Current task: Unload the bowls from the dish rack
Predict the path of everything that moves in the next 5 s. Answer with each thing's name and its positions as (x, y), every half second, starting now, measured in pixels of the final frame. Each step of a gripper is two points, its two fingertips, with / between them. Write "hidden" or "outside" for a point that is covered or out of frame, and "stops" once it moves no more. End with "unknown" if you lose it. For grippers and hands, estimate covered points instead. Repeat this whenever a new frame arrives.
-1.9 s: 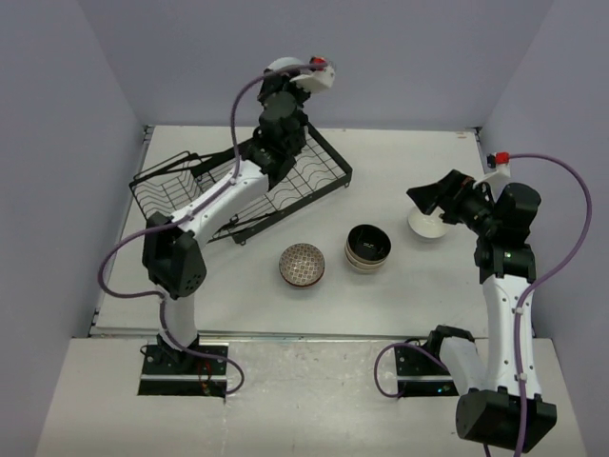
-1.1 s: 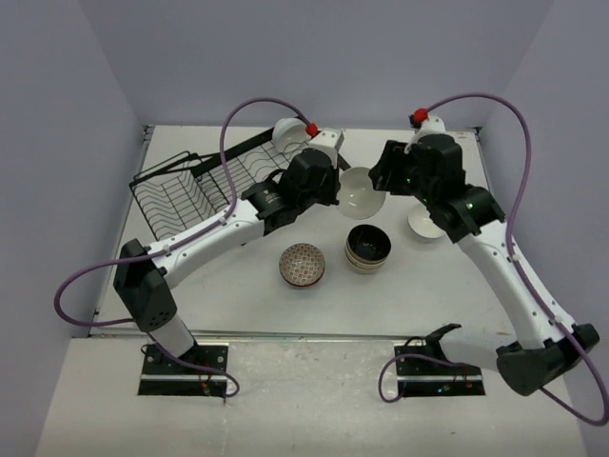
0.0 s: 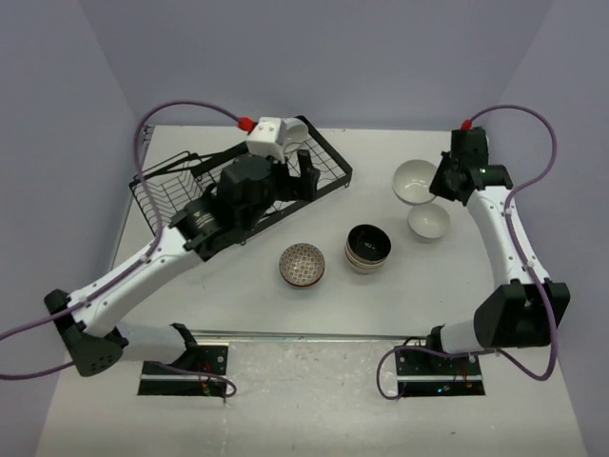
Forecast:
white bowl: (416, 182) (429, 205) (428, 212) (426, 218) stops
robot's left gripper: (279, 166)/(318, 171) (248, 188)/(286, 196) (252, 193)/(290, 203) (256, 195)/(293, 206) (260, 197)/(297, 208) (264, 196)/(300, 205) (277, 133)/(312, 143) (284, 122)/(302, 144) (269, 117)/(286, 136) (278, 126)/(279, 127) (280, 126)/(281, 127)
robot's right gripper: (435, 191)/(437, 191) (446, 216)/(447, 217) (444, 223)/(445, 224) (444, 219)/(450, 224) (447, 223)/(448, 223) (445, 218)/(449, 221) (429, 198)/(443, 204) (414, 203)/(427, 207) (406, 205)/(419, 207) (403, 206)/(415, 208) (400, 208)/(413, 209)

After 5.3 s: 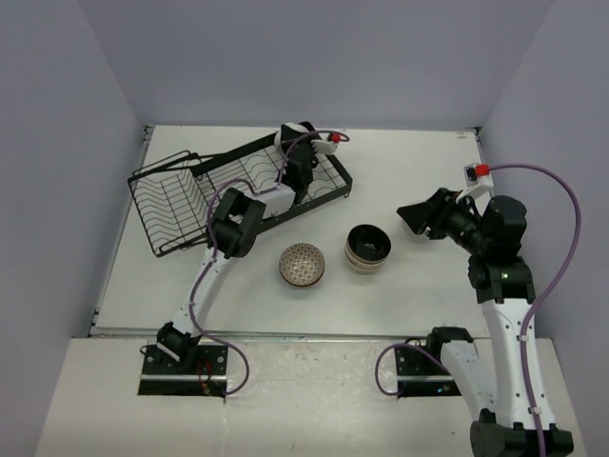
white bowl: (292, 139) (292, 140) (292, 132) (297, 102) (327, 160) (345, 191) (352, 194) (395, 189) (430, 196) (426, 210) (426, 210)
robot's left gripper: (284, 127)/(285, 128) (290, 126)/(290, 127) (291, 120)/(291, 121) (283, 96)/(284, 97) (301, 110)/(303, 110) (331, 193)/(332, 193) (335, 191)/(337, 191) (295, 163)/(329, 168) (212, 178)/(249, 184) (221, 221)/(258, 229) (222, 221)/(258, 230)
robot's right gripper: (399, 209)/(412, 209) (398, 210)/(411, 211) (397, 211)/(410, 211) (397, 212)/(413, 212) (382, 206)/(405, 206) (366, 190)/(388, 190) (376, 194)/(378, 194) (411, 190)/(413, 190) (450, 210)/(451, 211) (442, 221)/(443, 222) (444, 220)/(446, 221)

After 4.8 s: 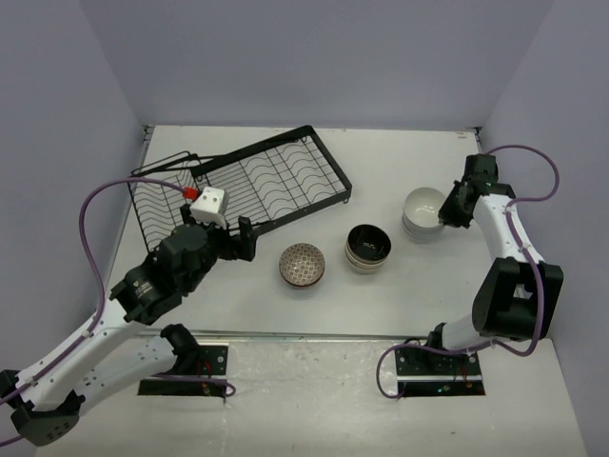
robot's left gripper: (221, 220)/(257, 229) (223, 222)/(259, 231) (223, 223)/(259, 232) (222, 222)/(258, 232) (223, 221)/(259, 231) (224, 220)/(258, 229) (206, 216)/(243, 218) (151, 208)/(191, 196) (100, 238)/(144, 221) (116, 242)/(158, 229) (116, 242)/(159, 229)
robot's right gripper: (442, 221)/(444, 222) (444, 222)/(445, 222) (442, 221)/(445, 223) (444, 218)/(449, 221) (446, 215)/(454, 220) (447, 225)/(449, 225) (448, 204)/(463, 213) (442, 197)/(478, 209) (439, 237)/(480, 238) (433, 238)/(472, 236) (432, 234)/(471, 233)

